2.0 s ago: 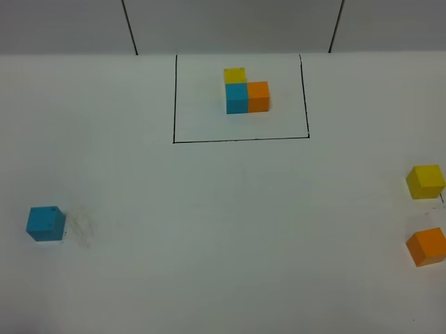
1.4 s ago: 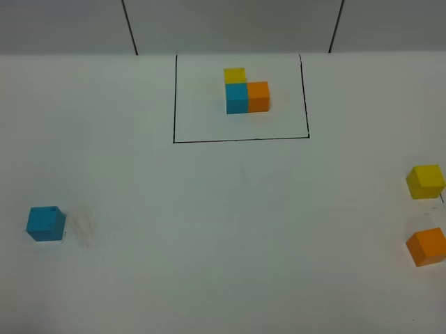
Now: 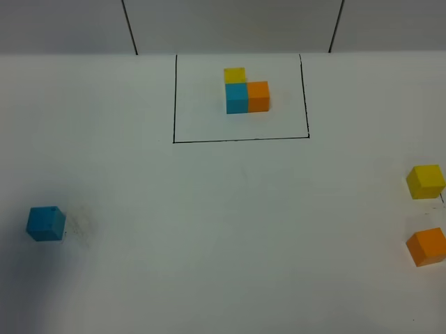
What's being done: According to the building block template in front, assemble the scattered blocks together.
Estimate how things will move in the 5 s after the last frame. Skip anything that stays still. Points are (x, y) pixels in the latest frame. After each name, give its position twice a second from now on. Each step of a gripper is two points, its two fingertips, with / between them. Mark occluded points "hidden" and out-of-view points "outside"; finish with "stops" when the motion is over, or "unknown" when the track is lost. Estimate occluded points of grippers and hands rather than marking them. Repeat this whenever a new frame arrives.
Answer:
blue cube: (46, 223) (46, 223) (46, 223) (45, 223) (42, 222) (40, 217) (166, 198) (248, 210) (236, 225) stops
left gripper: outside outside outside (67, 221)/(7, 225) (59, 225)/(13, 225) (52, 225)/(18, 220) (157, 230)/(164, 193) (233, 245)/(242, 205) (229, 255)/(236, 212) (213, 224)/(224, 190) (197, 193)/(212, 168)

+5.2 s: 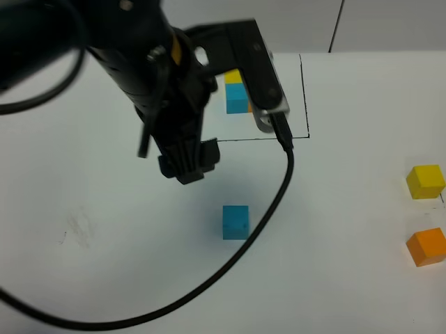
left gripper: (190, 180)/(208, 159) (94, 148)/(138, 110) outside outside outside outside outside outside outside outside outside

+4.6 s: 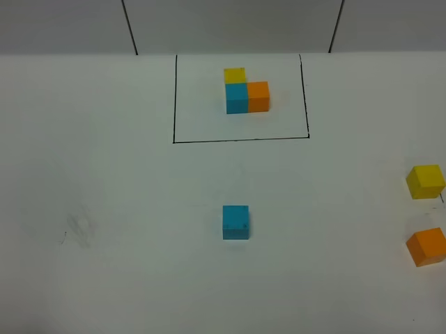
orange cube: (428, 247) (428, 247) (428, 247) (425, 245) (409, 234) (394, 223) (371, 214) (314, 212) (276, 213) (269, 217) (262, 220)
right gripper: outside outside (444, 235)/(435, 218) (429, 239)/(413, 228) (408, 239)/(399, 221) (387, 239)/(386, 213) (362, 239)/(365, 207) (315, 240)/(309, 208) (284, 242)/(273, 211) (277, 247)/(266, 216) (271, 251)/(262, 219)

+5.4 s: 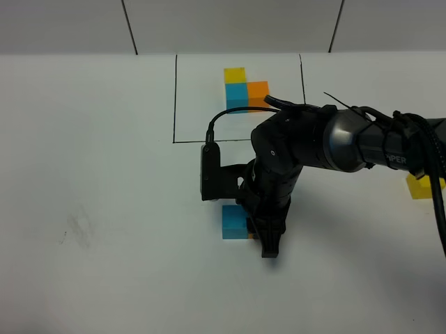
yellow cube: (426, 182) (426, 182) (426, 182) (426, 182) (426, 182) (428, 181) (387, 178) (321, 174) (256, 170) (240, 177) (237, 183)
right gripper: (270, 253)/(259, 221) (322, 214)/(309, 191) (374, 174)/(359, 162) (412, 162)/(399, 149) (412, 175)/(403, 159) (413, 184)/(415, 169) (374, 182)/(388, 170) (306, 176)/(330, 169) (238, 171)/(273, 169) (222, 177)/(257, 175) (220, 183)/(254, 181)

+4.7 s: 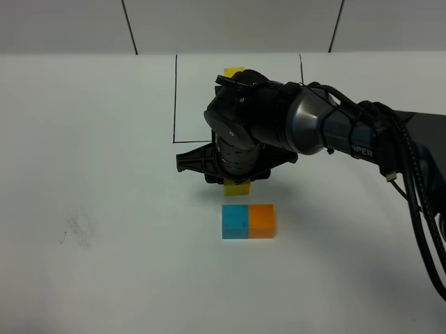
yellow cube: (237, 180) (237, 186) (237, 190) (237, 194) (237, 198) stops
right gripper: (220, 180)/(254, 177) (220, 185)/(254, 184) (220, 190)/(254, 189) (220, 194)/(254, 194) (220, 199)/(254, 198) outside outside outside outside outside outside

